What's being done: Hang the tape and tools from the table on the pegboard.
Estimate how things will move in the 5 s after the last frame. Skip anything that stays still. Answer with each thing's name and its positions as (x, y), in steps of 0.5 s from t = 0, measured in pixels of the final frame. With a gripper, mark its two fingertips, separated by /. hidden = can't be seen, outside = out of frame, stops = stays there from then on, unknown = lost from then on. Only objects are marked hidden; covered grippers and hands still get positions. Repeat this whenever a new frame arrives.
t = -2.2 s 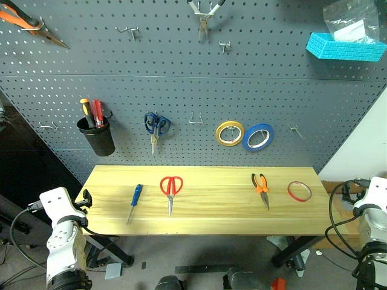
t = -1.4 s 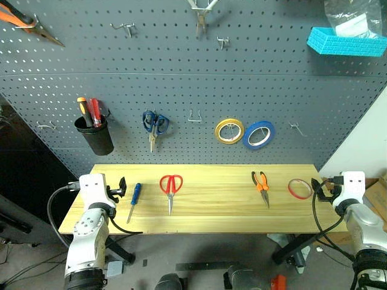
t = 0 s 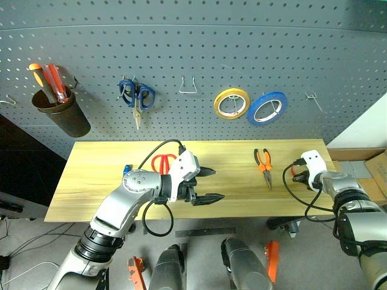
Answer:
red tape roll: (304, 171) (309, 157) (325, 119) (335, 100) (320, 108) (310, 106) (313, 106) (313, 106) (311, 106) (312, 108) (319, 113)
orange-handled pliers: (265, 167) (265, 166) (266, 166) (268, 166) (267, 166) (267, 166) (267, 166) (260, 162) (244, 152) (200, 102) (183, 35)
left gripper: (216, 172)/(225, 196) (225, 160)/(232, 188) (226, 142)/(236, 168) (224, 138)/(235, 164) (222, 135)/(233, 161) (194, 145)/(203, 169) (186, 149)/(193, 172) (179, 148)/(188, 170) (167, 145)/(179, 165) (142, 136)/(159, 152) (128, 128)/(149, 142)
right gripper: (294, 178)/(314, 176) (297, 163)/(304, 162) (307, 128)/(312, 128) (317, 109)/(325, 106) (304, 117)/(323, 113) (274, 152)/(297, 151) (263, 167)/(279, 167) (257, 167)/(266, 167) (243, 160)/(249, 159) (202, 115)/(208, 113) (183, 54)/(190, 52)

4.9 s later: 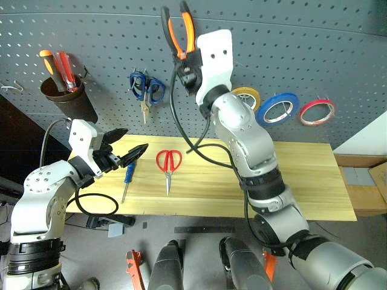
red tape roll: (317, 112) (323, 114) (323, 115) (327, 115) (325, 115) (321, 115) stops
orange-handled pliers: (182, 40) (189, 37) (198, 59) (207, 74) (207, 74) (207, 75) (205, 75) stops
red-handled scissors: (169, 168) (171, 167) (173, 167) (173, 167) (173, 167) (173, 167) (172, 166) (167, 160) (158, 153) (151, 140) (150, 127)
left gripper: (128, 130)/(149, 144) (134, 121)/(154, 137) (143, 118)/(163, 135) (148, 123)/(167, 140) (150, 152)/(171, 163) (153, 184)/(175, 183) (165, 179)/(172, 179) (161, 172)/(165, 172) (149, 165)/(154, 166) (141, 153)/(146, 155) (140, 140)/(146, 143)
right gripper: (183, 59)/(190, 57) (189, 56)/(196, 55) (198, 78)/(205, 76) (190, 101)/(219, 90) (188, 142)/(209, 129) (183, 176)/(201, 154) (187, 177)/(204, 156) (193, 177)/(209, 154) (200, 176)/(214, 150) (203, 173)/(218, 144) (201, 161)/(217, 133)

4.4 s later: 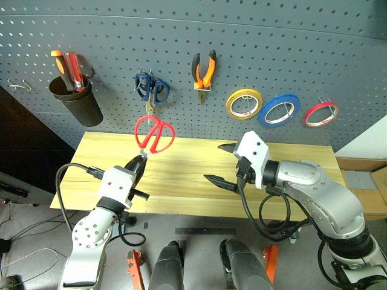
red tape roll: (321, 114) (321, 114) (321, 114) (323, 114) (320, 113) (316, 111) (314, 111) (318, 112) stops
orange-handled pliers: (203, 75) (203, 75) (203, 75) (203, 75) (200, 74) (198, 74) (195, 73) (199, 74) (202, 74) stops
red-handled scissors: (151, 143) (150, 130) (149, 117) (143, 105) (143, 102) (142, 100) (141, 97) (145, 96) (147, 96) stops
blue screwdriver: (131, 176) (131, 176) (131, 176) (131, 176) (129, 177) (127, 178) (125, 181) (103, 128) (45, 47) hidden (60, 88)
left gripper: (141, 155)/(146, 157) (140, 143)/(146, 145) (139, 130)/(145, 133) (134, 120)/(149, 127) (130, 140)/(142, 145) (126, 160)/(135, 162) (122, 175)/(128, 175) (101, 124)/(110, 125) (35, 38)/(50, 38) (24, 36)/(54, 37) (100, 54)/(132, 68)
right gripper: (203, 175)/(218, 147) (201, 164)/(217, 135) (199, 152)/(216, 123) (195, 141)/(213, 111) (186, 148)/(204, 120) (176, 155)/(195, 129) (167, 159)/(188, 135) (173, 153)/(188, 119) (164, 125)/(182, 87) (159, 116)/(177, 79) (190, 129)/(209, 94)

